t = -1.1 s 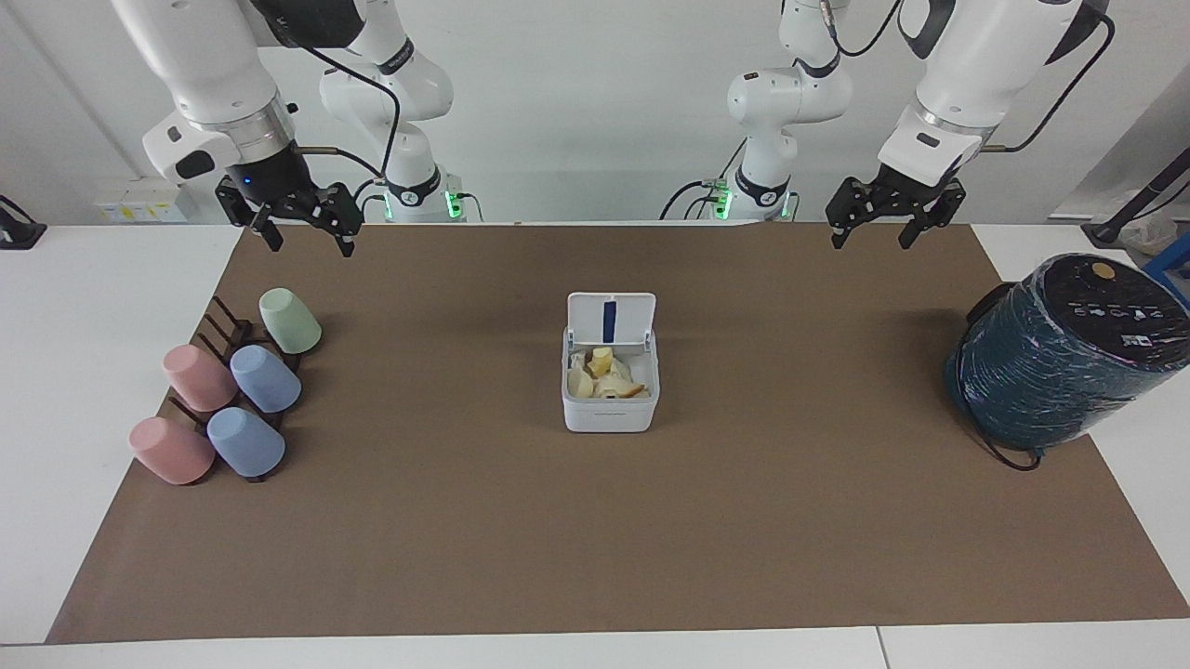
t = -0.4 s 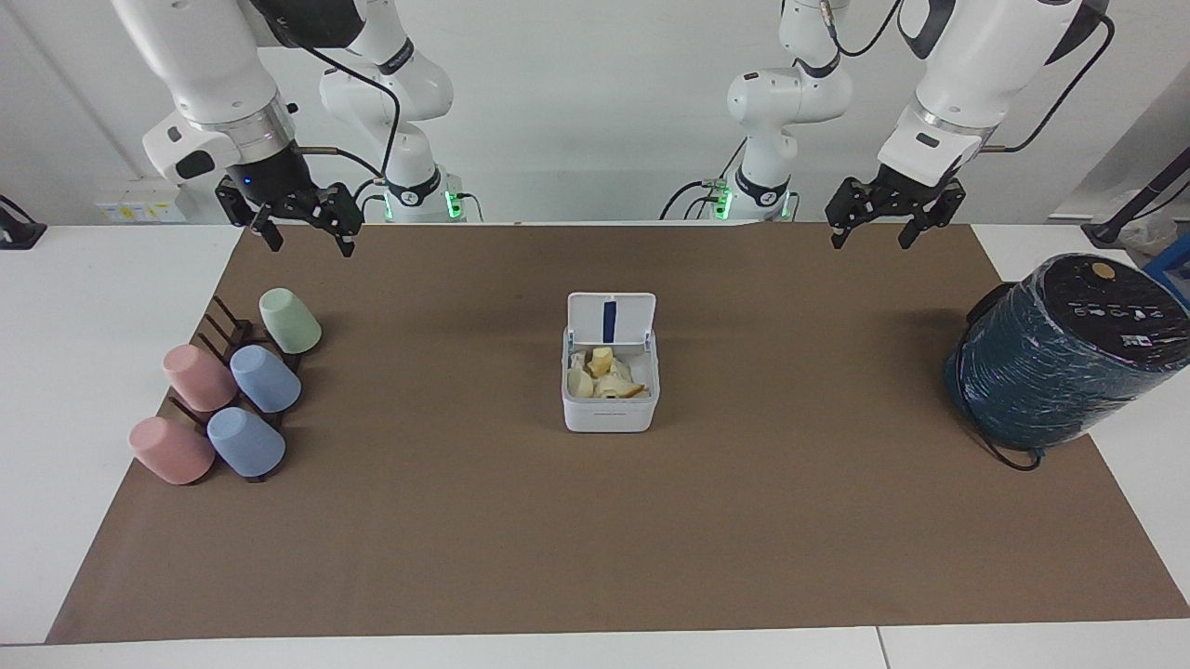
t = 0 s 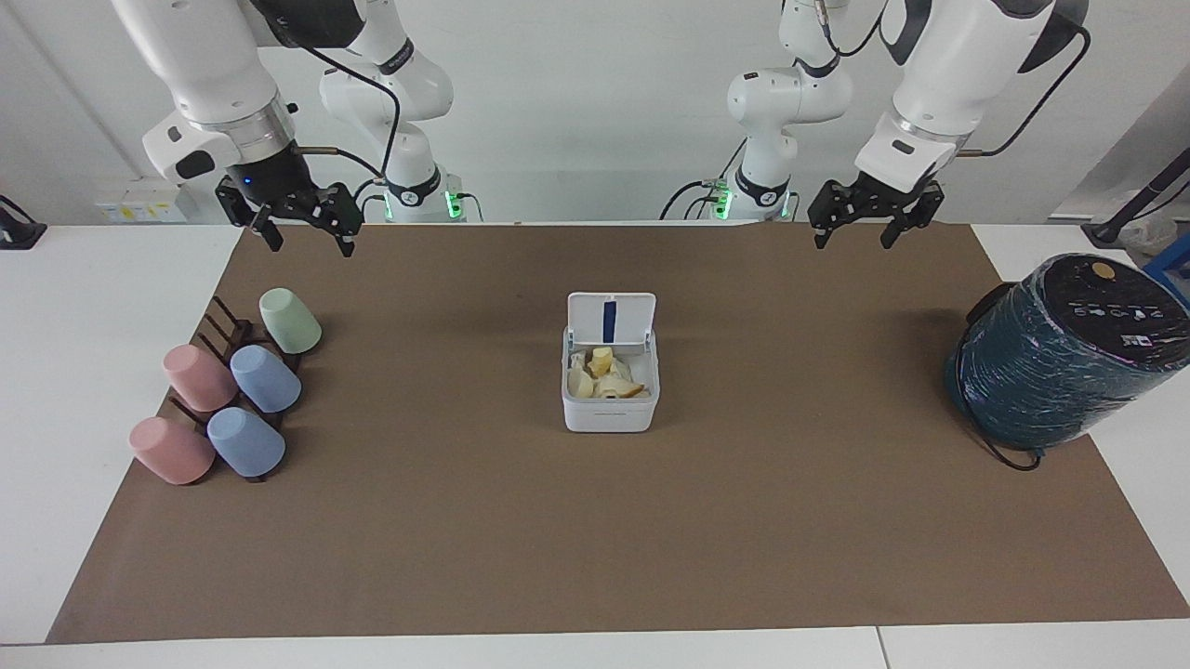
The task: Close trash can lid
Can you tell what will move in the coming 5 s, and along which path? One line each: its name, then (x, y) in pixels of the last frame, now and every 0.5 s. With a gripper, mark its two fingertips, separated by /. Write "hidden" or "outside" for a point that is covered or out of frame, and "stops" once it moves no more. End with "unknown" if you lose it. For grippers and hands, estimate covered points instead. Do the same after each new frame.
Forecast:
white trash can lid: (612, 318) (612, 318) (612, 318) (611, 322) (610, 336) (610, 353) stops
right gripper: (820, 247)/(887, 247) (752, 245)/(774, 247) (666, 244)/(670, 246) (632, 292)/(638, 292) (617, 342)/(622, 342) (611, 366)/(616, 367) (610, 377)/(615, 379) (623, 377)/(638, 377) (648, 374)/(682, 368) (748, 347)/(792, 343) (836, 284)/(901, 284)

